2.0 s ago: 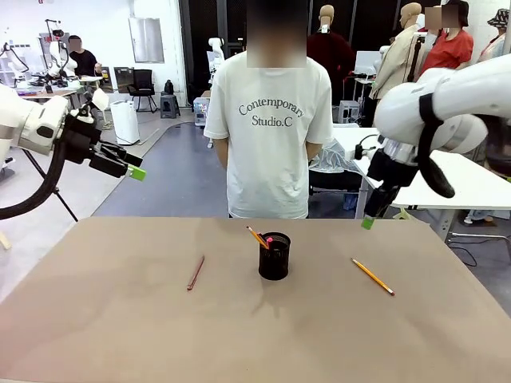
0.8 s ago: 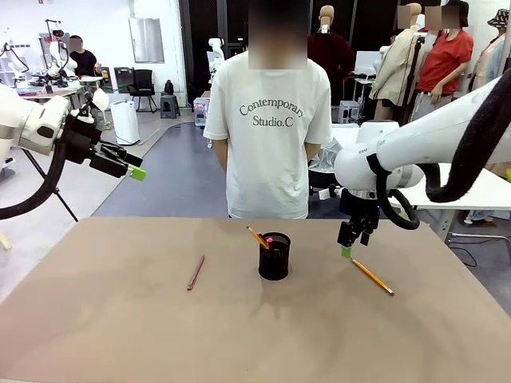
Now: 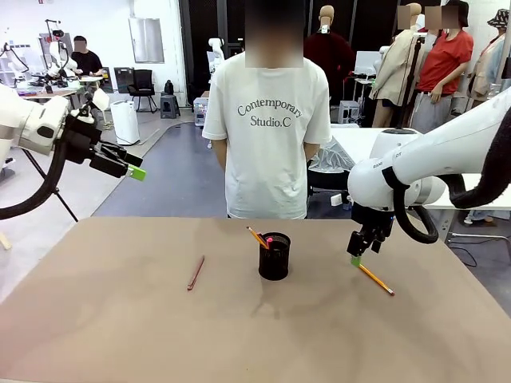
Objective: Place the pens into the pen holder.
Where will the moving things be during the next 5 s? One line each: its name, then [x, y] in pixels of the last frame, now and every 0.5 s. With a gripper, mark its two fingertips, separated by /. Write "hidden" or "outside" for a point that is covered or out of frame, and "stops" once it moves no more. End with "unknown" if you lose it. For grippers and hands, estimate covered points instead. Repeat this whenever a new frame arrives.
yellow pencil: [373, 277] [373, 277] [373, 277] [373, 277] [373, 277] [374, 277] [383, 277] [375, 270] [353, 242] [335, 207] [339, 193]
robot's right gripper: [374, 252]/[354, 265] [374, 252]/[354, 264] [372, 257]/[352, 268] [369, 255]/[349, 266] [371, 257]/[351, 267] [369, 259]/[356, 266] [367, 265]/[365, 267] [359, 259]/[357, 259] [337, 226]/[336, 226] [324, 184]/[324, 185] [335, 163]/[335, 163]

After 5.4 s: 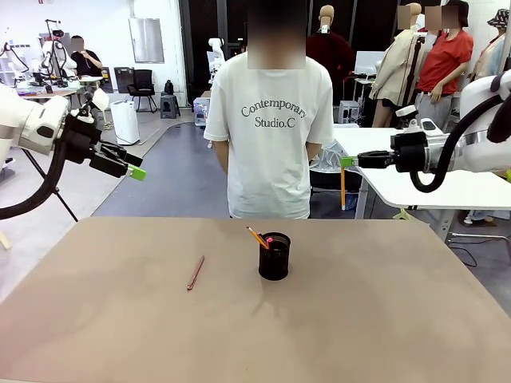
yellow pencil: [343, 182] [335, 180] [316, 178] [295, 184] [285, 202] [277, 218] [274, 231] [271, 243] stops
robot's right gripper: [341, 160]/[341, 161] [338, 161]/[338, 161] [312, 154]/[312, 155] [286, 166]/[286, 167] [278, 184]/[278, 185] [275, 200]/[275, 201] [275, 200]/[276, 204] [278, 194]/[281, 205] [282, 191]/[285, 205] [290, 188]/[295, 201] [319, 188]/[327, 203]

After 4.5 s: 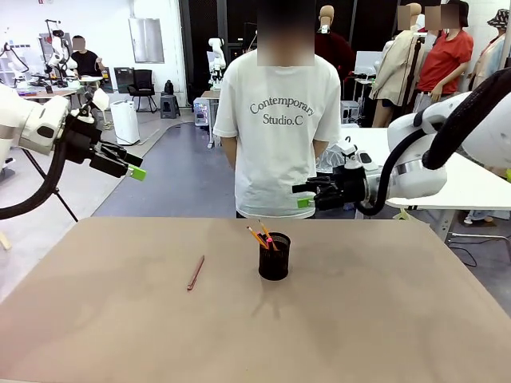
robot's left gripper: [143, 175]/[141, 162] [143, 175]/[141, 162] [143, 175]/[141, 161] [143, 175]/[141, 161] [143, 175]/[141, 161] [143, 175]/[141, 161] [143, 176]/[140, 162] [143, 185]/[133, 164] [171, 226]/[160, 205] [189, 239]/[176, 218] [183, 243]/[167, 222]
robot's right gripper: [290, 188]/[295, 201] [319, 188]/[327, 203] [347, 177]/[354, 193] [360, 182]/[366, 197] stops

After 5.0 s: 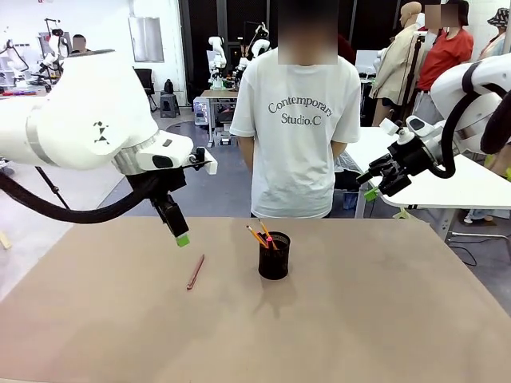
robot's left gripper: [183, 243]/[167, 222] [192, 272]/[163, 251] [228, 266]/[194, 258] [229, 257]/[197, 255] [229, 257]/[197, 254] [228, 255]/[195, 253] [221, 251]/[190, 247] [217, 260]/[188, 256] [214, 261]/[185, 257] [214, 262]/[186, 258] [209, 263]/[189, 260]

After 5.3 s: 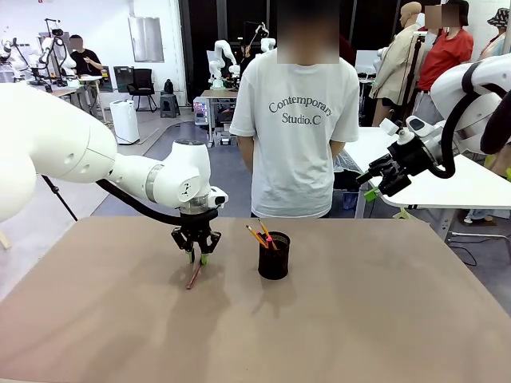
pink pen: [196, 273] [192, 272] [219, 247] [228, 212] [245, 172] [242, 177] [260, 169] [274, 171] [282, 188] [290, 206] [283, 221]
robot's left gripper: [204, 262]/[193, 261] [199, 263]/[196, 263] [227, 238]/[224, 239] [239, 200]/[237, 201] [251, 154]/[250, 155] [250, 156]/[248, 156] [258, 156]/[256, 156] [285, 160]/[284, 159] [289, 177]/[287, 176] [293, 191]/[292, 189] [289, 202]/[289, 200]

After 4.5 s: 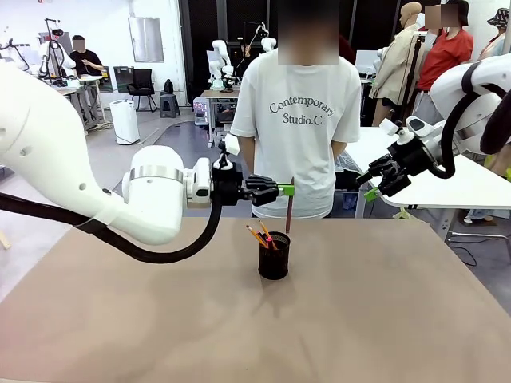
pink pen: [290, 206] [283, 221] [276, 237] [272, 246] stops
robot's left gripper: [293, 191]/[292, 189] [289, 202]/[289, 200] [290, 210]/[288, 204] [287, 213]/[282, 196] [286, 213]/[280, 194] [286, 213]/[281, 194] [258, 210]/[256, 191] [213, 216]/[220, 195] [175, 206]/[183, 187] [155, 195]/[163, 178] [155, 195]/[163, 177]

